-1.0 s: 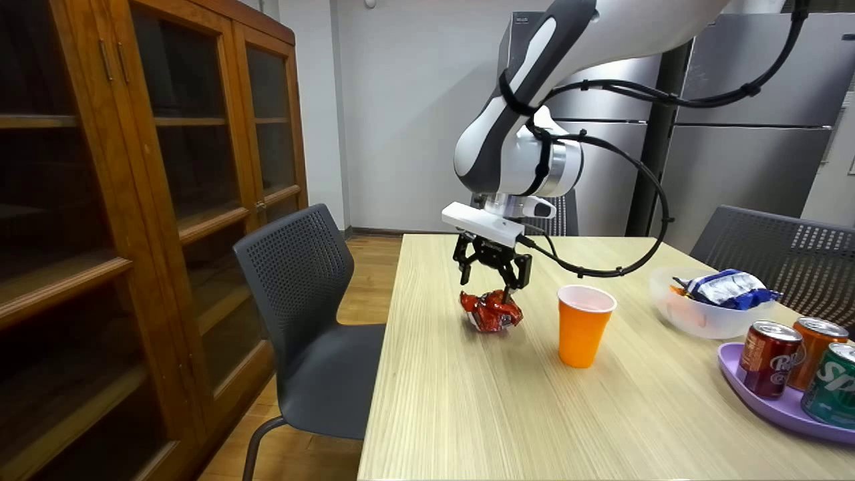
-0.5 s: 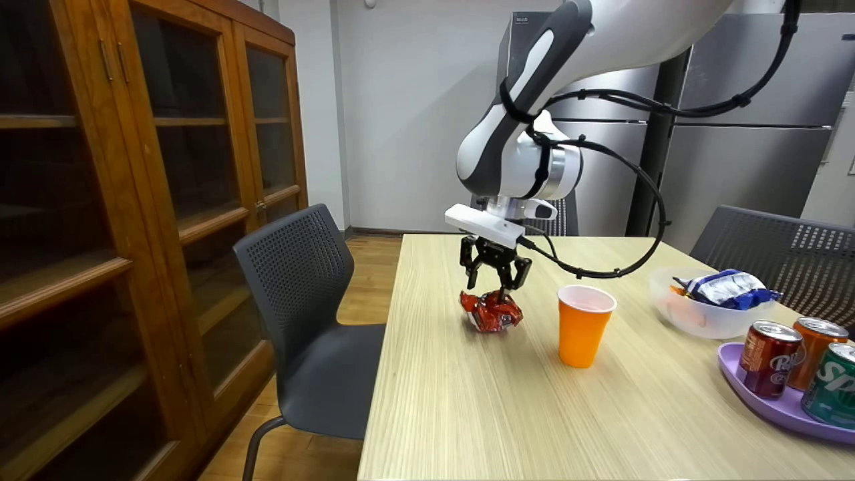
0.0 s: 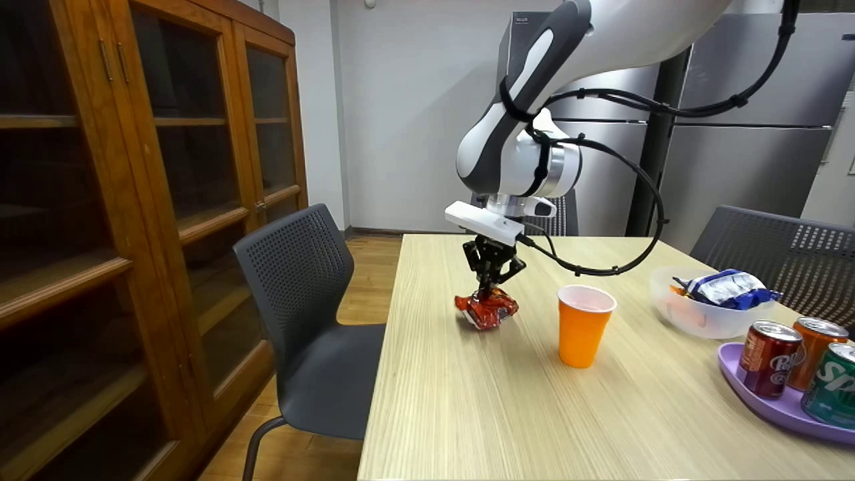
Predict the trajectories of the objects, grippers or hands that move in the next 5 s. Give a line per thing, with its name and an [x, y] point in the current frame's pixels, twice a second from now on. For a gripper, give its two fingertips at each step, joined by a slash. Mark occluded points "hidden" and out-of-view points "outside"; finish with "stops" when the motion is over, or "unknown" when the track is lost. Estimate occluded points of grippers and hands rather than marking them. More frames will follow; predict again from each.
red crumpled snack bag: [486, 310] [484, 307] [492, 277] [503, 242] [544, 219] [586, 212] [630, 217] [669, 236] [691, 262] [694, 270] [694, 274]
gripper: [487, 297]/[481, 294] [485, 294]/[484, 294] [485, 268]/[484, 268] [503, 229]/[502, 229] [545, 207]/[544, 207] [588, 199]/[587, 199] [631, 203]/[631, 203] [670, 223]/[670, 223] [694, 249]/[693, 249] [698, 252]/[697, 251] [704, 256]/[704, 255]

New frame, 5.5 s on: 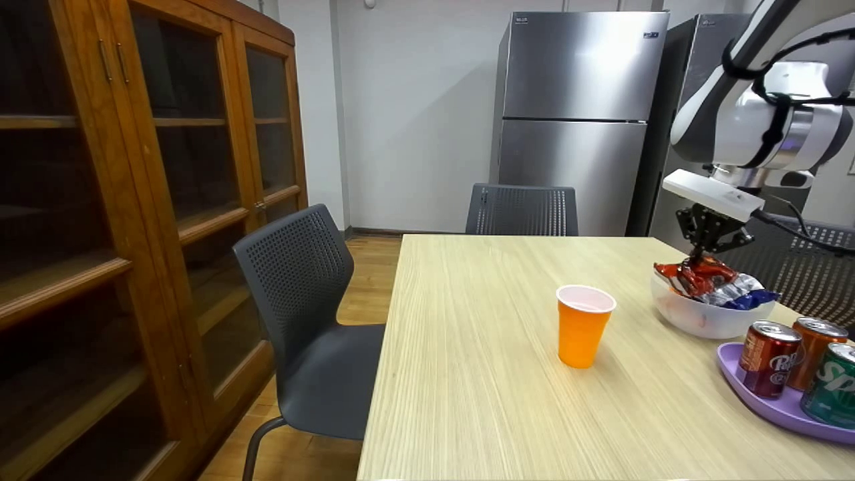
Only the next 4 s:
gripper: [696, 263]/[695, 262] [690, 272]/[690, 272] [691, 273]/[687, 271] [702, 267]/[673, 252] [707, 243]/[663, 222] [678, 213]/[632, 195] [633, 197]/[587, 182] [611, 196]/[565, 184] [611, 196]/[565, 184]

